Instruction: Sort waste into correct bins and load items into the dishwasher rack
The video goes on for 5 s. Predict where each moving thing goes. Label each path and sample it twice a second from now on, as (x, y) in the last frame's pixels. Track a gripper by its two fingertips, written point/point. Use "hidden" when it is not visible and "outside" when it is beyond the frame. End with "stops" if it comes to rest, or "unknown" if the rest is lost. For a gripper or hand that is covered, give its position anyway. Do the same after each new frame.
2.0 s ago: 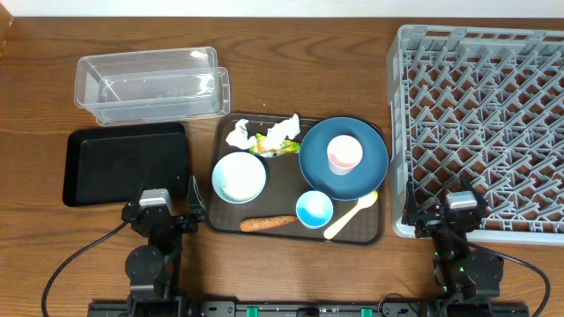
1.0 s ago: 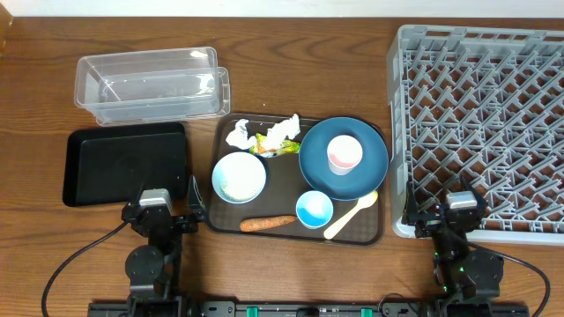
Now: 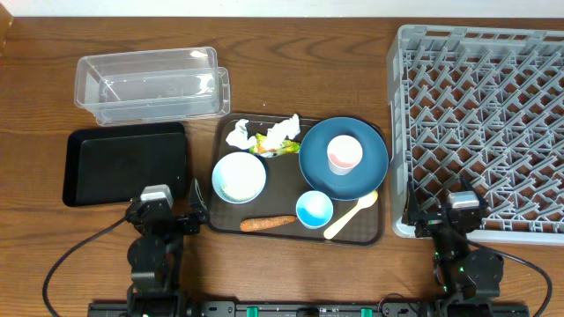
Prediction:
small crumpled white tissue: (240, 136) (240, 136) (240, 136) (240, 136) hidden hidden (232, 96) hidden hidden (165, 96) (165, 96)
robot's left gripper: (151, 186)/(195, 181) (147, 152)/(192, 147) (160, 149)/(203, 144) (172, 122)/(213, 119) (220, 128)/(253, 131) (239, 138)/(246, 139) (228, 110)/(231, 110) (172, 77)/(177, 76) (187, 84)/(208, 82) (261, 109)/(283, 114) (272, 125)/(292, 130)
robot's right gripper: (409, 182)/(459, 177) (419, 170)/(472, 167) (417, 140)/(467, 136) (412, 136)/(461, 131) stops

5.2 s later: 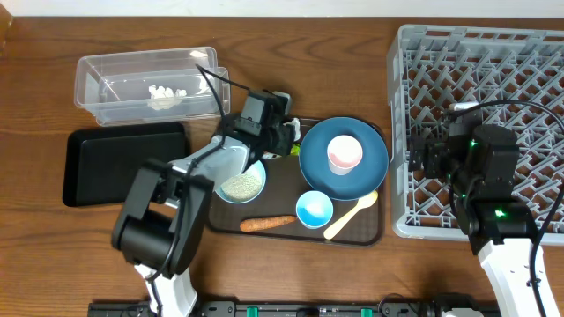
large crumpled white tissue: (282, 131) (282, 126) (227, 80) (185, 60) hidden hidden (203, 91) (203, 91) (203, 91) hidden hidden
yellow-green snack wrapper: (275, 149) (275, 148) (275, 150) (276, 151) (276, 151) (276, 151) (276, 151) (276, 151) (280, 135) (259, 105) (230, 98)
robot's left gripper: (278, 130)/(295, 135) (284, 125)/(287, 125) (221, 80)/(226, 80) (170, 61)/(176, 60) (165, 65)/(189, 62) (232, 114)/(255, 116) (248, 129)/(274, 134) (248, 141)/(272, 145) (262, 135)/(264, 136) (236, 109)/(237, 109) (162, 70)/(164, 70)

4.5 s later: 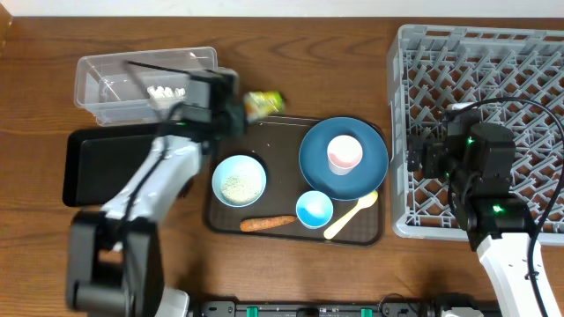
yellow-green snack wrapper: (259, 105) (230, 98) (201, 91) (183, 86) (183, 86) (183, 86) (183, 86) hidden hidden hidden hidden
pale pink cup: (345, 154) (345, 154) (345, 154) (343, 155) (341, 158) (338, 161) (330, 154) (315, 133) (299, 112) (303, 112) (311, 117)
robot's left gripper: (236, 109)/(237, 109) (162, 70)/(164, 70) (176, 82)/(193, 80) (283, 122)/(299, 127) (317, 135)/(332, 143) (321, 151)/(336, 157) (327, 154)/(328, 154) (277, 98)/(278, 98) (282, 104)/(282, 104) (302, 118)/(302, 117) (304, 120)/(305, 120)
robot's right gripper: (410, 137)/(458, 133) (410, 137)/(458, 133) (410, 137)/(458, 133) (410, 137)/(458, 133) (410, 137)/(458, 134) (410, 137)/(458, 134) (410, 137)/(458, 134) (380, 131)/(420, 119) (331, 152)/(343, 117) (314, 148)/(326, 106) (314, 141)/(325, 99)

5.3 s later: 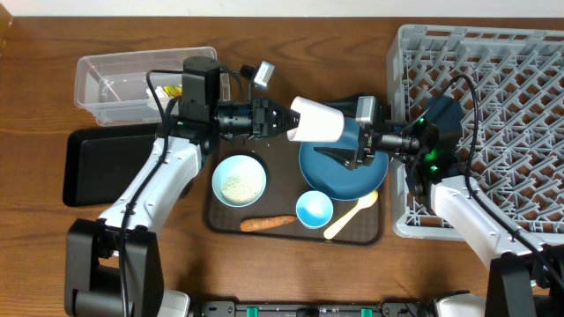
pale pink cup: (316, 121) (314, 123) (314, 120) (315, 115) (317, 109) (344, 95) (400, 88) (469, 104) (528, 153) (561, 181) (555, 182)
robot's left gripper: (304, 120)/(305, 120) (304, 120)/(305, 120) (304, 119)/(305, 119) (304, 118)/(305, 118) (295, 110)/(298, 110) (247, 113)/(251, 111) (228, 120)/(233, 118) (223, 120)/(229, 119) stops
robot's right gripper: (315, 147)/(321, 106) (315, 148)/(320, 110) (315, 145)/(320, 109) (316, 141)/(320, 111) (317, 130)/(325, 105) (341, 106)/(356, 91) (389, 90)/(411, 84) (485, 111)/(512, 120) outside outside (561, 172)/outside

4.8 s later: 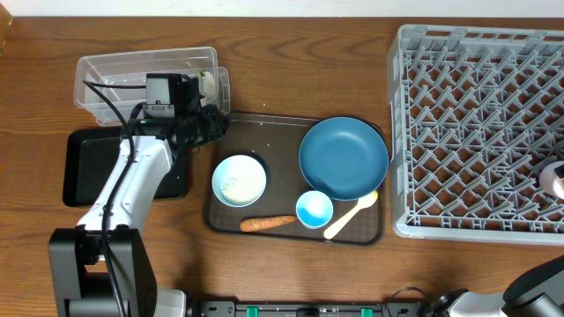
pale pink cup: (558, 180) (551, 186) (547, 189) (547, 189) hidden hidden hidden hidden hidden hidden (547, 189)
light blue cup: (314, 210) (314, 210) (314, 210) (314, 210) (314, 210) (314, 210) (312, 211) (310, 213) (297, 177) (278, 114) (289, 82)
robot's left gripper: (222, 122)/(228, 121) (222, 122)/(228, 121) (222, 122)/(228, 121) (222, 128)/(231, 126) (267, 175)/(280, 178) (282, 191)/(296, 200) (290, 191)/(305, 204) (294, 203)/(303, 211) (296, 199)/(297, 200) (256, 103)/(257, 103) (273, 84)/(273, 83)
robot's right gripper: outside (558, 170)/outside (555, 166)/outside (492, 124)/(523, 146) (416, 117)/(452, 120) (412, 119)/(450, 120) (412, 119)/(450, 120) (412, 119)/(450, 120) (412, 119)/(450, 120) (409, 105)/(446, 104) (354, 118)/(369, 87)

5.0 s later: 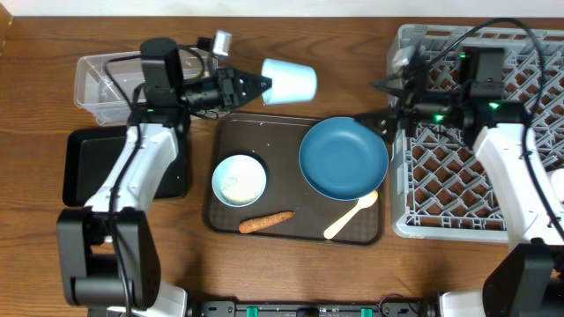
light blue cup: (289, 82) (317, 107) (317, 104) (317, 100) (318, 97) (318, 93) (318, 90) (317, 91) (316, 91) (321, 83) (366, 64)
robot's left gripper: (273, 84)/(273, 83) (302, 104)/(302, 104) (301, 101)/(301, 101) (301, 98)/(301, 98) (302, 94)/(302, 94) (303, 90)/(303, 90) (303, 90)/(303, 90) (303, 90)/(303, 90) (302, 89)/(303, 89) (288, 89)/(290, 88) (238, 105)/(245, 102)
robot's right gripper: (354, 118)/(369, 87) (321, 134)/(323, 88) (320, 129)/(321, 86) (320, 125)/(320, 86) (318, 120)/(319, 80) (314, 116)/(315, 76) (314, 113)/(315, 72) (314, 114)/(314, 75) (314, 111)/(314, 81) (319, 99)/(325, 74) (360, 75)/(376, 61)

